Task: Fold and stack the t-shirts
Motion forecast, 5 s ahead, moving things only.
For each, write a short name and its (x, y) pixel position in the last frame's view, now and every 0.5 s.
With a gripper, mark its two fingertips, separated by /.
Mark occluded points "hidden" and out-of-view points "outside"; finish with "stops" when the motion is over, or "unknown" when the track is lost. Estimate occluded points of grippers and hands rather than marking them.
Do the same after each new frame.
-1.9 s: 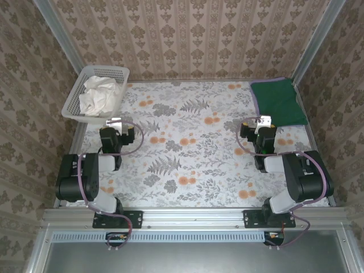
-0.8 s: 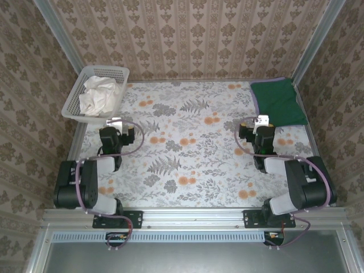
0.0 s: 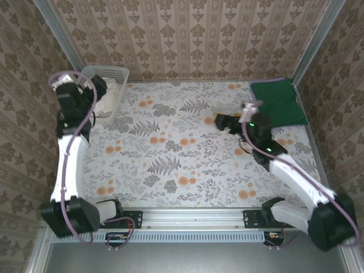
white printed t-shirt: (100, 96) (100, 96) (100, 96) (101, 96) (119, 56) (171, 96) (178, 129) stops
robot's left gripper: (81, 94)/(98, 80) (87, 101)/(100, 89) (98, 94)/(106, 87) (105, 87)/(105, 87) (104, 11)/(104, 11) (148, 20)/(149, 20) (129, 112)/(147, 103) (133, 144)/(149, 137) (163, 149)/(173, 146) (168, 149)/(177, 147) (173, 148)/(174, 148)
robot's right gripper: (217, 114)/(234, 115) (188, 146)/(204, 141) (183, 149)/(199, 142) (183, 150)/(199, 142) (185, 148)/(201, 140) (197, 139)/(215, 133) (218, 129)/(236, 131) (203, 155)/(216, 156) (210, 168)/(219, 168) (212, 167)/(218, 168) (209, 168)/(212, 168)

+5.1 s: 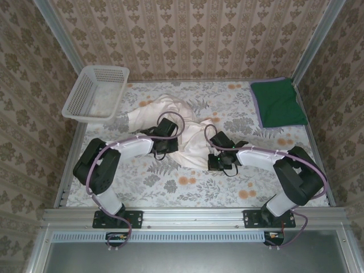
white printed t-shirt: (178, 129) (176, 119) (198, 173) (201, 173) (192, 148) (187, 129) (185, 123) stops
robot's left gripper: (173, 147)/(173, 147) (167, 89)/(168, 89) (153, 109)/(170, 111) (156, 170)/(169, 171) (169, 134)/(169, 134) (137, 74)/(149, 68) (147, 125)/(156, 122) (155, 156)/(163, 155) (157, 159)/(163, 158) (158, 157)/(158, 157) (150, 153)/(150, 153)
robot's right gripper: (210, 167)/(211, 167) (215, 108)/(216, 108) (237, 112)/(237, 112) (243, 121)/(243, 121) (251, 118)/(251, 118) (251, 118)/(252, 118) (245, 128)/(246, 128) (244, 132)/(244, 132) (244, 132)/(244, 132) (246, 136)/(246, 136) (246, 139)/(246, 139)

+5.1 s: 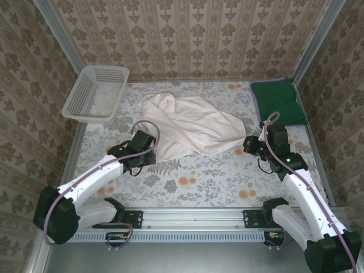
white printed t-shirt: (187, 125) (188, 127) (188, 127) (185, 121) (182, 116) (181, 110) (182, 110) (183, 120) (187, 133) (187, 143) (187, 143)
robot's left gripper: (148, 157)/(149, 157) (149, 162)/(158, 161) (155, 158)/(161, 157) (158, 151)/(158, 151) (133, 67)/(133, 67) (118, 90)/(118, 90) (87, 45)/(87, 45) (92, 32)/(92, 32) (132, 66)/(146, 59) (132, 97)/(145, 93) (135, 124)/(149, 121)
robot's right gripper: (245, 141)/(246, 141) (244, 148)/(244, 148) (243, 148)/(244, 148) (244, 144)/(245, 144) (251, 74)/(251, 74) (255, 91)/(255, 92) (279, 53)/(279, 54) (292, 54)/(293, 54) (237, 74)/(249, 78) (236, 80)/(249, 84) (243, 93)/(258, 98)

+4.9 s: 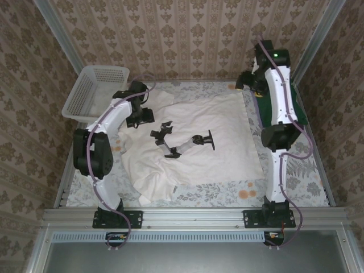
white printed t-shirt: (187, 143) (187, 143) (187, 142) (188, 136) (188, 127) (188, 127) (190, 127) (194, 127) stops
robot's left gripper: (136, 124)/(149, 122) (131, 129)/(142, 126) (147, 129)/(155, 126) (152, 113)/(160, 110) (145, 109)/(157, 104) (129, 116)/(132, 115) (138, 125)/(140, 124) (146, 123)/(150, 122) (136, 124)/(148, 118) (138, 151)/(144, 148) (149, 161)/(157, 156)
robot's right gripper: (239, 90)/(254, 94) (236, 123)/(248, 129) (225, 112)/(230, 115) (226, 105)/(232, 109) (229, 91)/(239, 98) (233, 104)/(242, 109) (231, 144)/(237, 147) (242, 140)/(247, 145) (238, 132)/(246, 140) (235, 134)/(242, 141) (235, 134)/(242, 142)

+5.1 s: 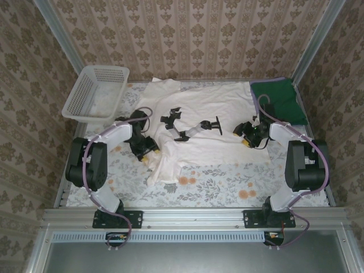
robot's left gripper: (147, 159)/(156, 153) (140, 131)/(144, 129) (132, 132)/(136, 132) (125, 124)/(133, 123) (135, 139)/(148, 137) (144, 177)/(157, 176) (143, 182)/(154, 181) (144, 180)/(156, 179) (156, 179)/(165, 181) (149, 185)/(159, 187) (148, 183)/(157, 185)
robot's right gripper: (235, 134)/(242, 141) (234, 132)/(241, 140) (234, 135)/(241, 142) (234, 139)/(242, 148) (244, 147)/(252, 154) (258, 154)/(266, 162) (264, 156)/(269, 164) (262, 160)/(265, 165) (265, 164)/(265, 164) stops

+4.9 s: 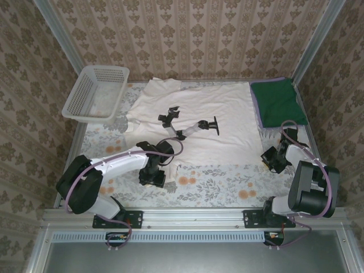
robot's left gripper: (149, 184)/(158, 186) (147, 184)/(152, 186) (148, 186)/(148, 186) (151, 177)/(151, 177) (142, 186)/(148, 186) (131, 173)/(141, 170) (134, 158)/(140, 157) (125, 146)/(133, 146) (133, 158)/(142, 156) (138, 190)/(144, 187) (140, 189)/(144, 187)
robot's right gripper: (264, 164)/(265, 164) (264, 164)/(265, 164) (264, 163)/(265, 164) (264, 163)/(264, 163) (264, 163)/(264, 163) (265, 159)/(265, 159) (265, 159)/(265, 159) (265, 156)/(265, 156) (264, 154)/(264, 154) (261, 155)/(261, 155) (261, 156)/(261, 156)

